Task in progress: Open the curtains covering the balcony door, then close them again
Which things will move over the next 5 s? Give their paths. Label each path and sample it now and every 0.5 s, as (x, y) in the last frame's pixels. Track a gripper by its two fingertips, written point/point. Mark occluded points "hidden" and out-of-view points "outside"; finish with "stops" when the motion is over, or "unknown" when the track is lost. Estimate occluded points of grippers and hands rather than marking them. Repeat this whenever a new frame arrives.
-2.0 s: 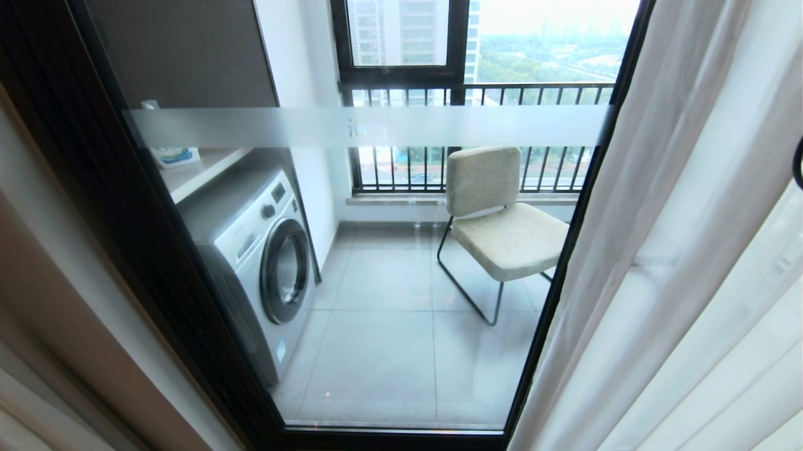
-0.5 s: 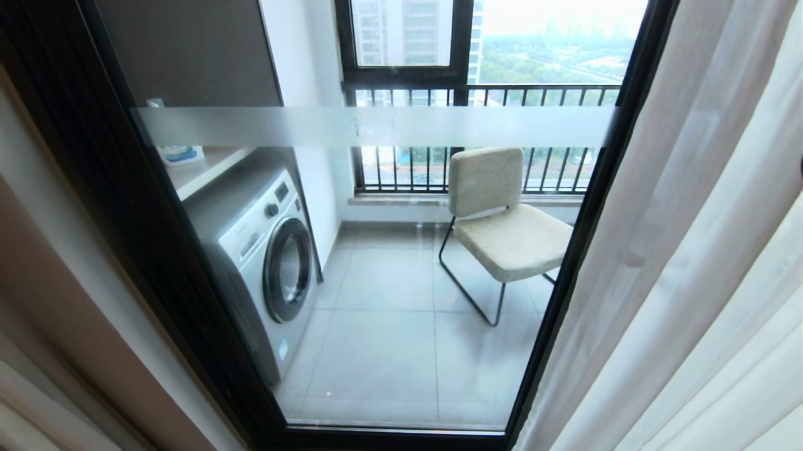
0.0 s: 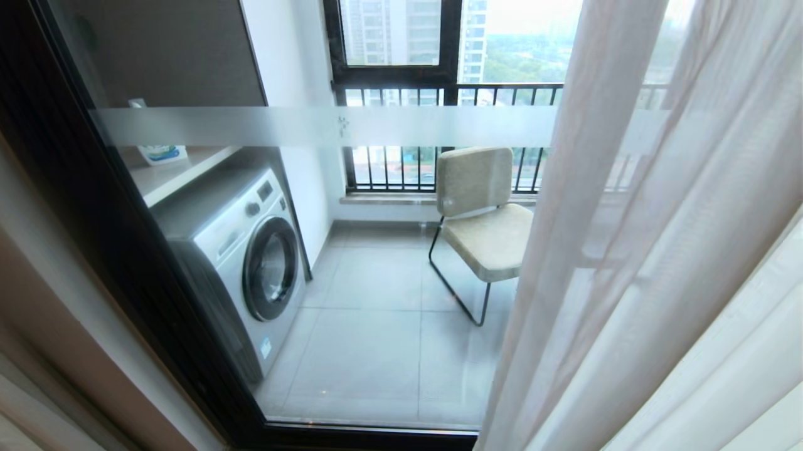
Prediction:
white sheer curtain: (665, 228) (668, 233) (680, 236) (690, 239) (701, 242) (711, 246) (717, 254) (724, 269) (729, 286) (735, 305) (741, 328)

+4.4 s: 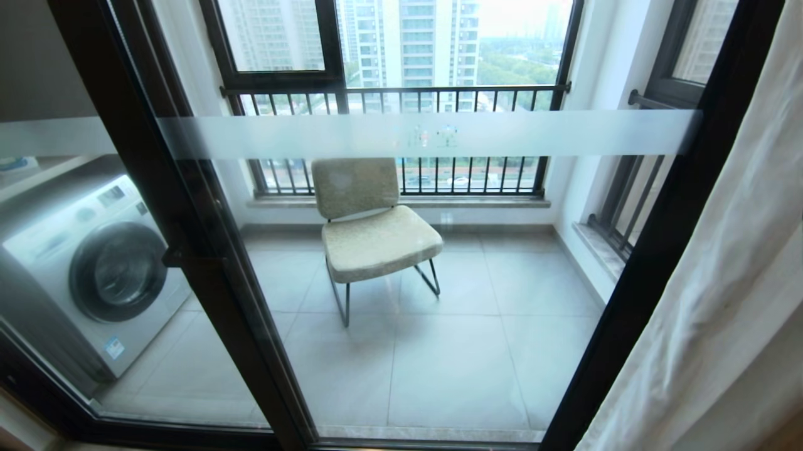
white sheer curtain: (734, 301) (740, 323) (746, 345) (755, 370) (763, 388) (757, 378) (754, 370) (747, 352) stops

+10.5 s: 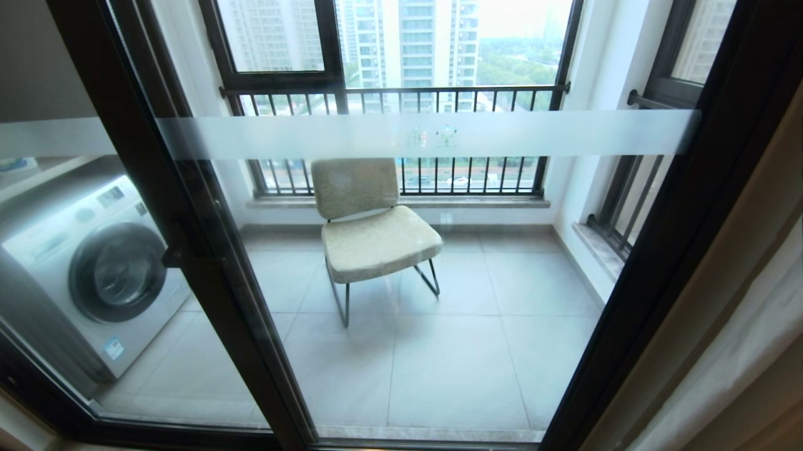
white sheer curtain: (748, 356) (748, 356) (748, 356) (748, 356) (748, 356) (748, 356) (748, 356) (753, 364) (746, 331) (723, 271) (701, 260)

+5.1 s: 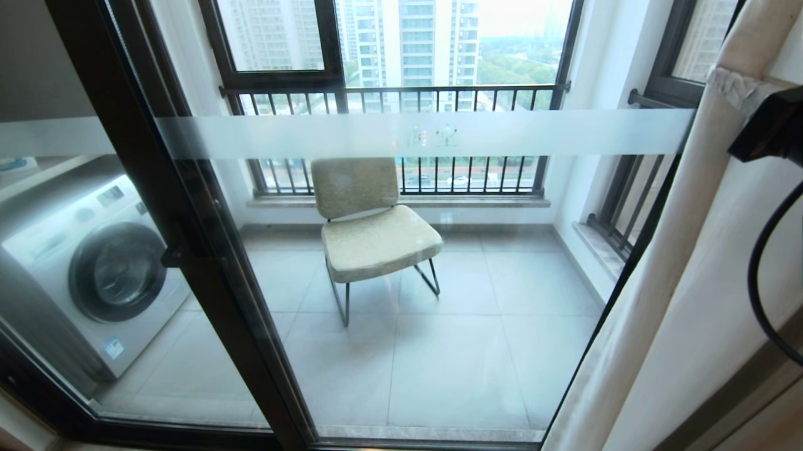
white sheer curtain: (698, 258) (693, 268) (698, 273) (701, 274) (697, 270) (692, 268) (690, 266) (694, 261) (701, 256) stops
right gripper: (713, 78)/(718, 70) (714, 86)/(719, 78) (713, 94)/(718, 86) (713, 100)/(718, 92) (707, 108)/(712, 101) (700, 111)/(705, 104) stops

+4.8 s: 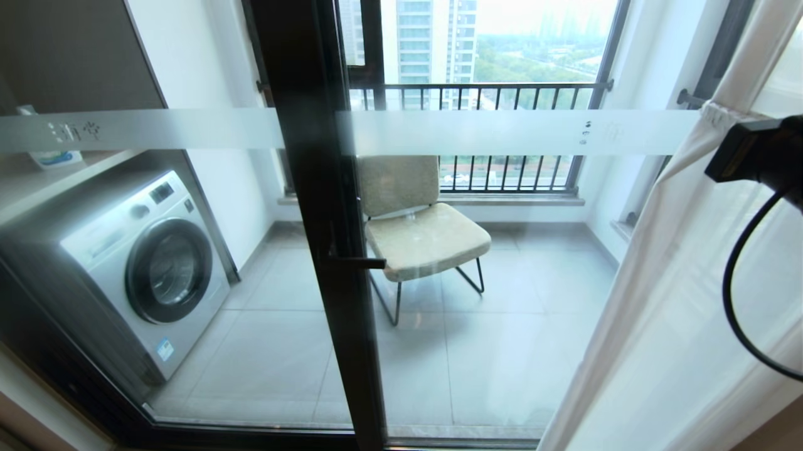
white sheer curtain: (703, 258) (703, 257) (703, 256) (704, 256) (705, 256) (705, 256) (703, 256) (698, 258) (693, 261) (674, 247) (655, 238)
right gripper: (700, 111)/(705, 104) (696, 110)/(701, 102) (691, 108)/(696, 100) (692, 107)/(697, 99) (692, 106)/(697, 98) (694, 104)/(699, 97) (692, 104)/(697, 96) (687, 106)/(692, 98) (680, 108)/(685, 100) (637, 86)/(642, 78) (540, 94)/(545, 86)

